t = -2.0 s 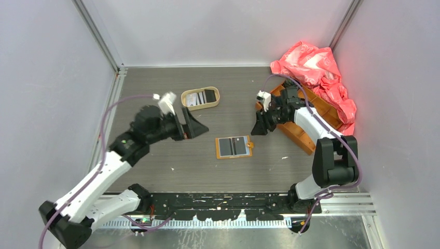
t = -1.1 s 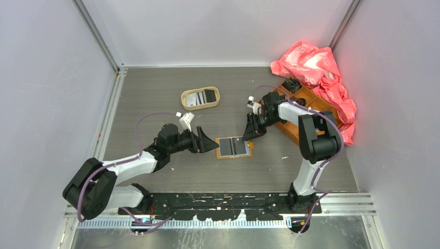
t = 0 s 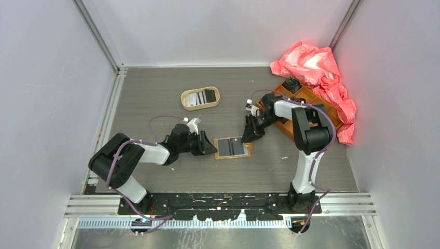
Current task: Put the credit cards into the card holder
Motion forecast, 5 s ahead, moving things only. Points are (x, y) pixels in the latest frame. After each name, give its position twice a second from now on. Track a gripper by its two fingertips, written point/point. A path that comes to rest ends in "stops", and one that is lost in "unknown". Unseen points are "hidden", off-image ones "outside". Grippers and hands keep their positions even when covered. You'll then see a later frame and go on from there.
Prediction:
robot's left gripper: (212, 151)/(217, 150) (211, 151)/(216, 150) (209, 147)/(214, 147) (212, 148)/(216, 147) (221, 148)/(226, 148) (222, 148)/(230, 148) (225, 148)/(235, 148) (223, 149)/(234, 150) (222, 149)/(232, 150) (218, 147)/(227, 148) (214, 147)/(223, 147)
robot's right gripper: (242, 142)/(244, 142) (241, 141)/(243, 141) (240, 140)/(242, 141) (238, 138)/(240, 139) (236, 137)/(237, 138) (232, 140)/(233, 140) (230, 140)/(231, 141) (230, 140)/(231, 141) (231, 141)/(233, 143) (237, 138)/(240, 139) (223, 143)/(224, 143)

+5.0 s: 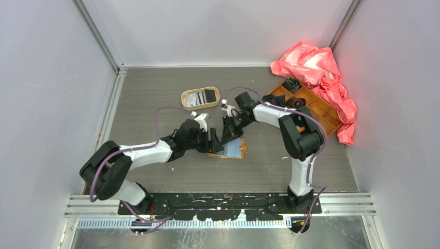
robot's left gripper: (214, 147)/(223, 147) (191, 133)/(208, 135) (189, 104)/(200, 101) (196, 102)/(204, 100) (200, 100)/(208, 97) (195, 92)/(202, 91) (193, 98)/(200, 99) (192, 98)/(197, 99) (193, 99)/(196, 99) (191, 99)/(193, 100) (189, 98)/(191, 98)
robot's right gripper: (222, 143)/(223, 143) (218, 137)/(219, 136) (223, 111)/(232, 102) (233, 118)/(241, 115) (232, 120)/(240, 117) stops

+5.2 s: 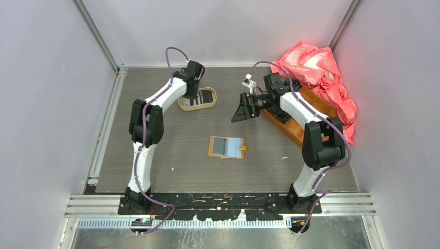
white card with black stripe: (188, 100) (186, 100) (185, 98) (186, 96) (200, 101) (215, 118) (222, 129) (227, 133) (233, 137) (233, 144) (231, 145)
robot's left gripper: (188, 98)/(190, 98) (183, 99)/(185, 99) (182, 99)/(183, 99) (181, 89)/(182, 90) (198, 101)/(198, 101) (211, 121)/(211, 121) (220, 129)/(220, 129) (223, 132)/(223, 133) (204, 132)/(210, 134) (200, 152)/(207, 150) (203, 152)/(208, 152)
robot's right gripper: (232, 121)/(238, 119) (232, 120)/(238, 119) (232, 121)/(238, 119) (232, 121)/(238, 120) (238, 126)/(245, 116) (233, 127)/(237, 119) (228, 126)/(229, 122) (228, 126)/(228, 126) (236, 132)/(236, 132) (236, 138)/(236, 138) (234, 141)/(234, 141)

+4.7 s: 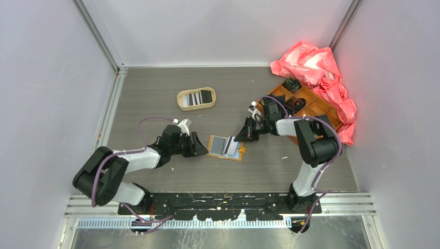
robot's left gripper: (202, 152)/(208, 151) (202, 152)/(207, 151) (203, 152)/(209, 151) (205, 151)/(209, 151) (205, 151)/(209, 150) (206, 150)/(210, 150) (207, 150)/(210, 149) (207, 149)/(211, 149) (210, 146)/(220, 151) (224, 150)/(230, 154) (236, 151)/(238, 152)

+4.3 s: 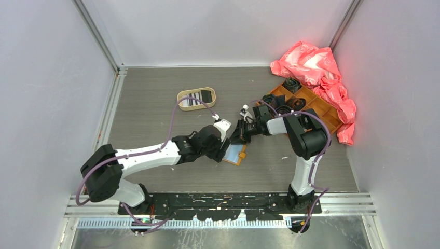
orange card holder: (226, 150) (226, 150) (226, 149) (226, 149) (225, 148) (225, 148) (224, 147) (226, 148) (233, 152) (237, 155) (236, 154)
white card with black stripe: hidden hidden hidden (221, 147) (221, 145) (220, 143) (220, 141) (222, 142) (227, 149) (230, 153) (230, 152)
robot's left gripper: (213, 146)/(225, 154) (235, 152)/(237, 153) (236, 150)/(238, 151) (231, 147)/(233, 148) (223, 145)/(226, 147) (219, 140)/(223, 142) (202, 127)/(209, 128) (207, 131)/(212, 131) (215, 149)/(218, 149) (207, 153)/(213, 155) (204, 157)/(214, 157)
robot's right gripper: (227, 143)/(227, 144) (227, 143)/(227, 144) (227, 143)/(227, 144) (226, 143)/(227, 144) (225, 142)/(227, 144) (228, 141)/(230, 143) (231, 139)/(233, 139) (227, 159)/(228, 157) (239, 158)/(239, 151) (254, 167)/(251, 153) (251, 162)/(250, 153)

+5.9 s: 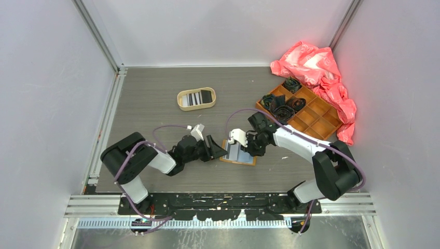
robot's left gripper: (220, 154)/(227, 152) (226, 153)/(226, 153) (224, 148)/(225, 148) (215, 151)/(222, 152) (214, 155)/(222, 155) (216, 155)/(224, 155) (219, 154)/(227, 153) (221, 153)/(229, 152) (227, 151)/(233, 150) (242, 147)/(247, 147) (242, 150)/(245, 150)
robot's right gripper: (252, 155)/(252, 153) (251, 155)/(251, 154) (248, 154)/(249, 152) (249, 149)/(249, 147) (257, 144)/(260, 136) (258, 139)/(265, 135) (255, 146)/(260, 146) (253, 148)/(255, 148) (254, 147)/(256, 147) (251, 147)/(253, 147) (254, 138)/(259, 136)

